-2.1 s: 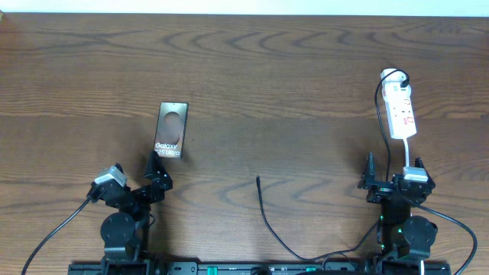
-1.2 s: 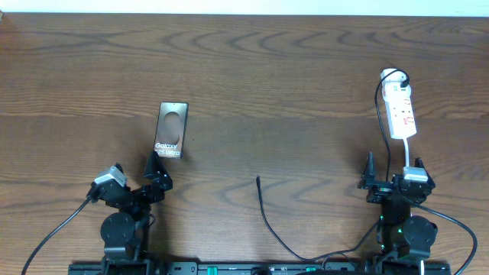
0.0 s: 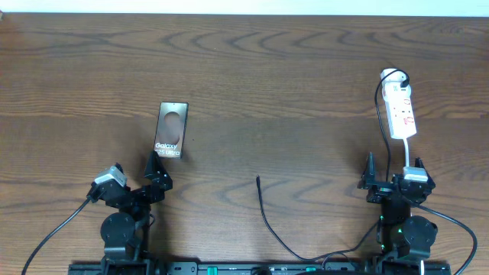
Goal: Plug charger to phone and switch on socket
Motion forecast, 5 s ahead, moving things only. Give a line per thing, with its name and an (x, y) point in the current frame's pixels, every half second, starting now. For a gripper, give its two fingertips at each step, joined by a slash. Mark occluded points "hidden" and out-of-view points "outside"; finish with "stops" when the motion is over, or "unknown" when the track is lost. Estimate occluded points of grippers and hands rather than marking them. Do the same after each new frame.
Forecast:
robot's left gripper: (122, 165)/(156, 153) (122, 165)/(156, 153) (129, 164)/(167, 158) (124, 130)/(165, 124) (132, 116)/(171, 112) (140, 128)/(173, 125) (140, 126)/(177, 123) (140, 129)/(177, 132) (143, 121)/(178, 125) (145, 118)/(180, 118) (153, 123)/(187, 124)

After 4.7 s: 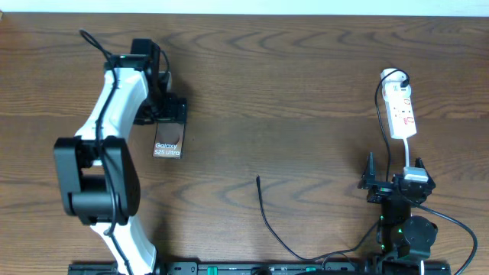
robot's left gripper: (149, 121)/(184, 121) (153, 121)/(186, 122) (153, 126)/(186, 128) (154, 133)/(187, 135) (155, 130)/(187, 133) (159, 129)/(191, 131) stops

